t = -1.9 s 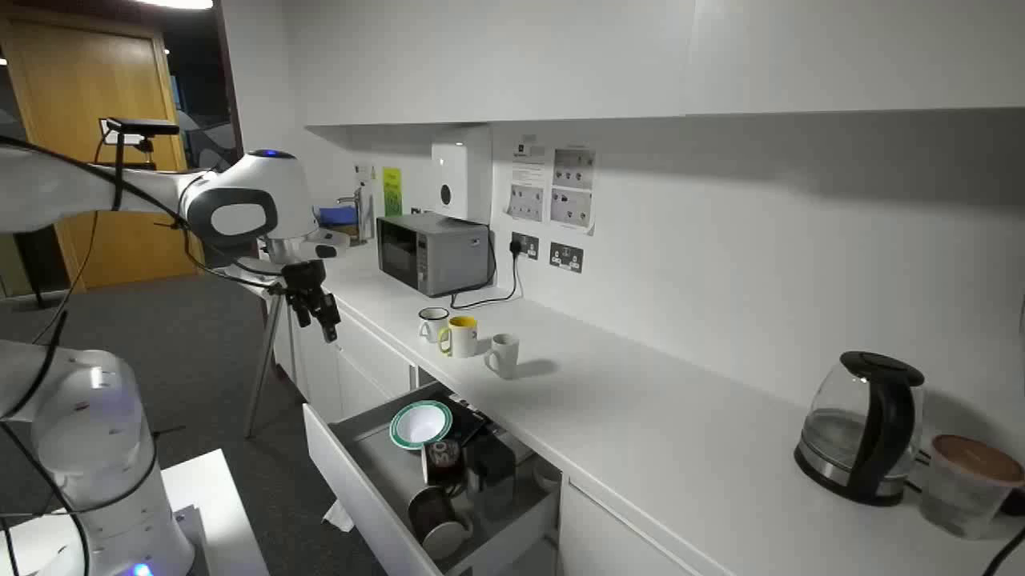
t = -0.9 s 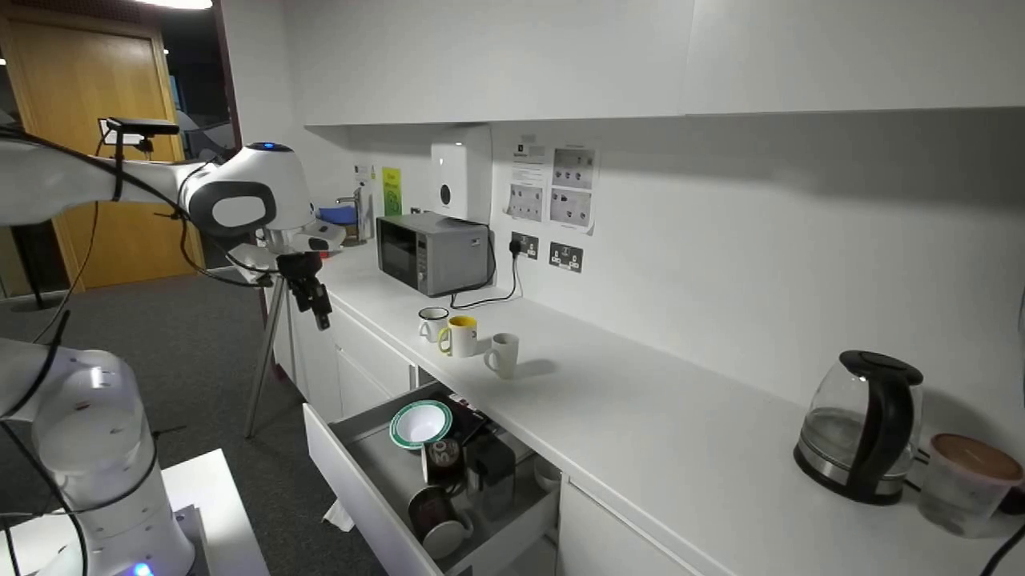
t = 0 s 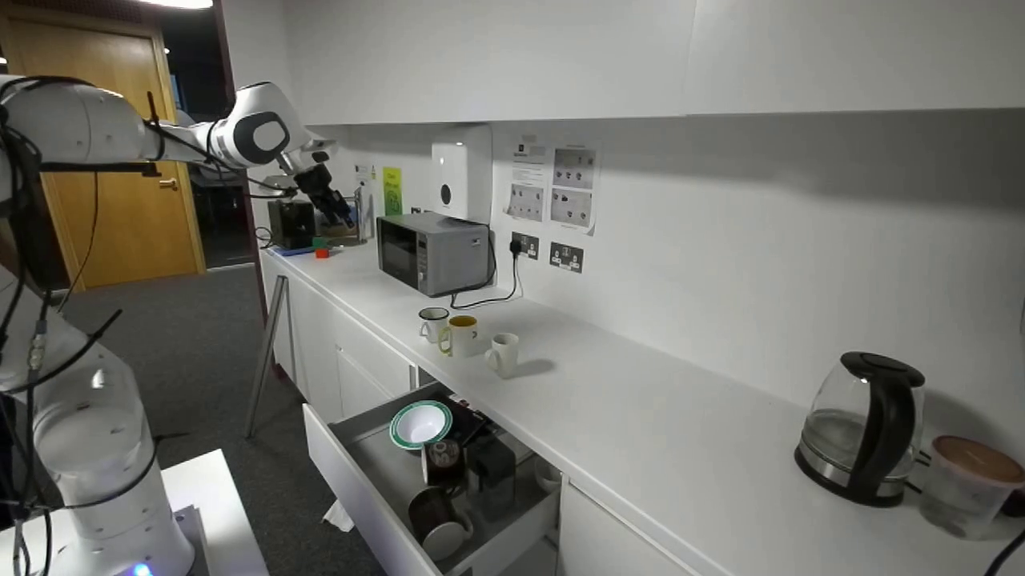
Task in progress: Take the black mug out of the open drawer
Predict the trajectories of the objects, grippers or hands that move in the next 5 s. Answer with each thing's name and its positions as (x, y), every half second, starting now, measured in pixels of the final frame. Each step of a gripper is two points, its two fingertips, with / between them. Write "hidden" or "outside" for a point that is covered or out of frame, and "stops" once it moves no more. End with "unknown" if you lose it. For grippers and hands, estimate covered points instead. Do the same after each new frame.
gripper: (354, 229)/(337, 223) (367, 231)/(355, 225) (379, 239)/(367, 234) (382, 241)/(370, 236) (399, 268)/(389, 262) (400, 296)/(390, 287) (394, 328)/(382, 317) (408, 357)/(391, 345) (423, 366)/(401, 354) stops

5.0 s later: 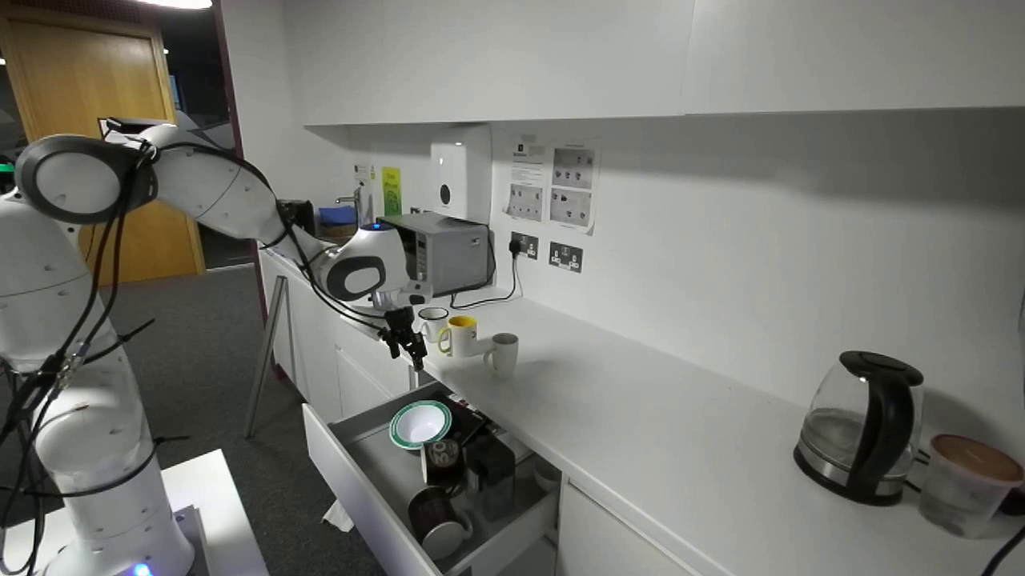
gripper: (420, 370)/(399, 358) (407, 350)/(384, 343) (424, 349)/(397, 353) (438, 372)/(409, 378) (437, 394)/(406, 401) (426, 411)/(393, 419) (428, 409)/(395, 421) (426, 414)/(393, 428) (432, 416)/(401, 430) (437, 417)/(406, 433) (438, 424)/(407, 442)

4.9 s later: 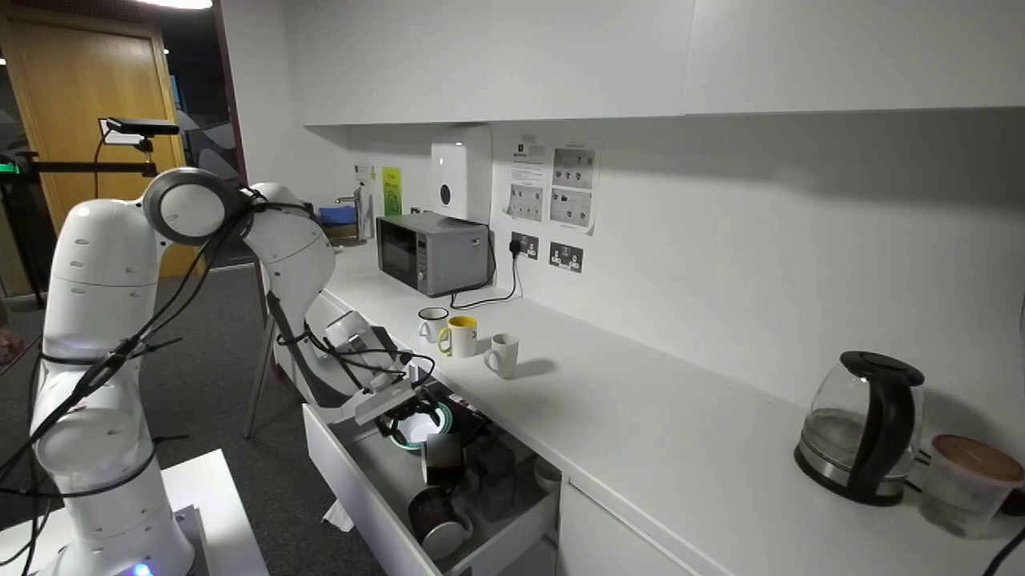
black mug with 50 print: (444, 462) (444, 462) (444, 462) (444, 462) (444, 462) (444, 462) (442, 458) (439, 455) (433, 459) (425, 465) (414, 463)
gripper: (437, 424)/(406, 442) (443, 423)/(413, 443) (446, 429)/(416, 449) (450, 435)/(421, 456) (457, 432)/(429, 452) (459, 426)/(432, 446) (456, 434)/(443, 445) (454, 438)/(451, 440) (451, 444)/(448, 446) (446, 456)/(442, 457) (435, 460)/(432, 460)

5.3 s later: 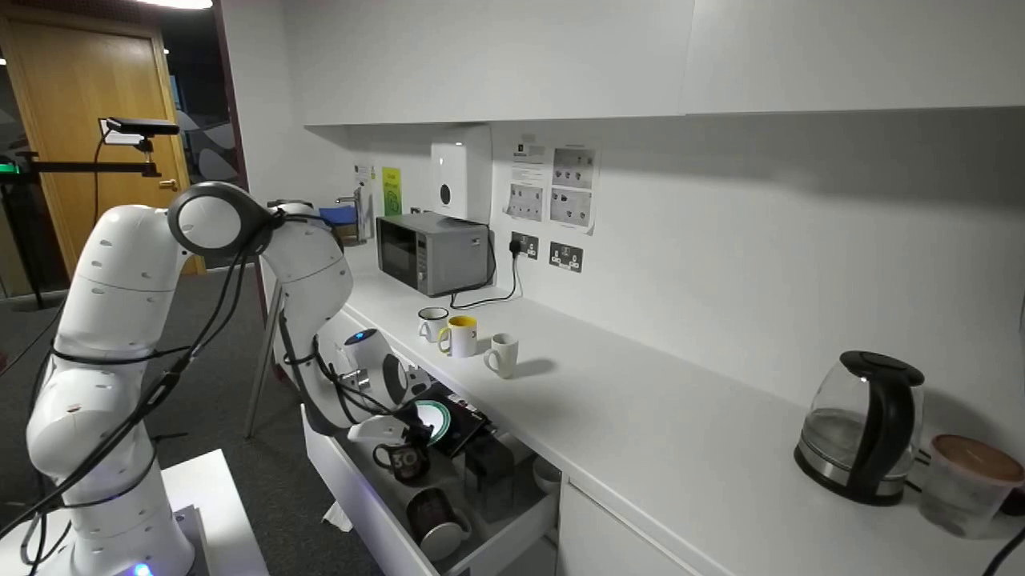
black mug with 50 print: (405, 459) (403, 443) (411, 424) (417, 414) (421, 411) (422, 401) (427, 389) (431, 380) stops
gripper: (424, 455)/(421, 455) (421, 440)/(418, 440) (426, 422)/(423, 421) (433, 411)/(430, 409) (441, 411)/(438, 409) (445, 405)/(442, 403) (450, 391)/(447, 390) (458, 374)/(454, 374) stops

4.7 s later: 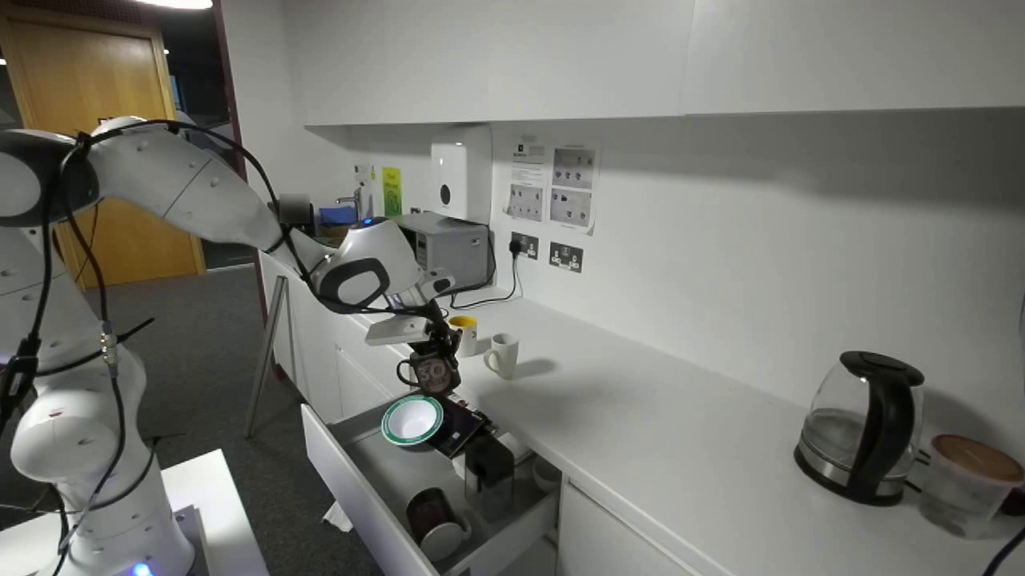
black mug with 50 print: (432, 373) (432, 373) (431, 380) (438, 383) (455, 372) (472, 352) (481, 354) (489, 356) (485, 362) (481, 367) (483, 371)
gripper: (456, 369)/(452, 369) (456, 369)/(452, 369) (454, 376)/(450, 376) (462, 381)/(458, 381) (479, 367)/(475, 368) (494, 344)/(491, 345) (506, 338)/(503, 340) (510, 345)/(506, 347) (501, 355)/(497, 356) (503, 362)/(499, 362) (506, 367)/(502, 367)

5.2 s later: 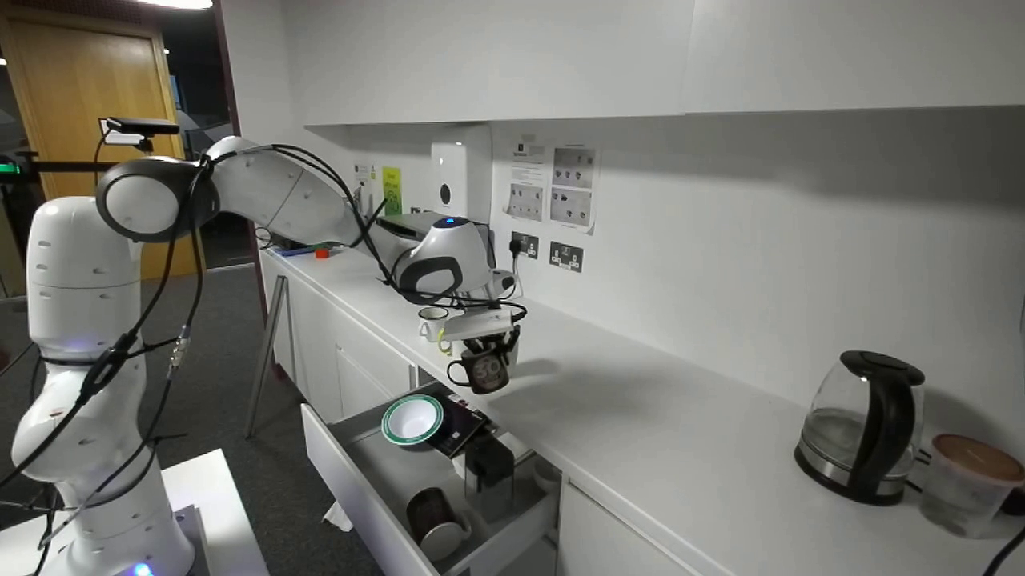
black mug with 50 print: (484, 371) (484, 371) (484, 371) (484, 371) (483, 372) (482, 376) (480, 380) (481, 378) (488, 364) (497, 359) (508, 363)
gripper: (506, 367)/(502, 367) (506, 367)/(502, 368) (506, 367)/(502, 368) (506, 367)/(502, 368) (505, 368)/(501, 369) (502, 376)/(498, 377) (503, 378)/(498, 379) (504, 379)/(500, 379) (512, 361)/(507, 361) (521, 353)/(516, 354) (533, 361)/(529, 361)

